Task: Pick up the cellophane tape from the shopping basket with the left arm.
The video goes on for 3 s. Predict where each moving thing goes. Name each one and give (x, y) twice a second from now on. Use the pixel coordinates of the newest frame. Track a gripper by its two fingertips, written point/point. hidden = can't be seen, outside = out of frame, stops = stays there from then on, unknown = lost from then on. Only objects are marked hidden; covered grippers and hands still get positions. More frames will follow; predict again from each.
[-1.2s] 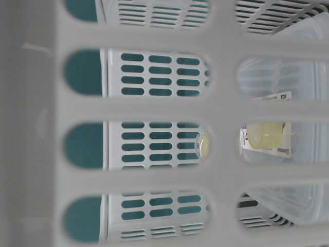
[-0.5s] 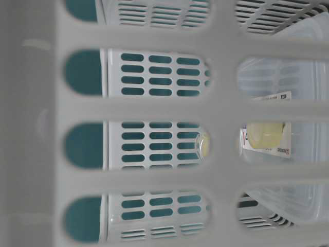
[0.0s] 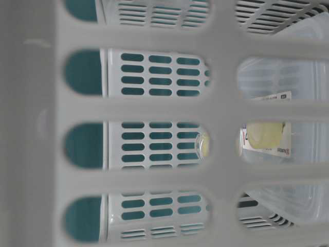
yellowish cellophane tape roll: (265, 131) (265, 131) (265, 131) (267, 132) (233, 133) (172, 134) (111, 134)
black robot gripper: outside (137, 137)/(136, 127) (229, 131)/(228, 121) (282, 129)/(278, 121) (252, 131)/(249, 124) (187, 132)/(185, 125) (122, 133)/(121, 127)

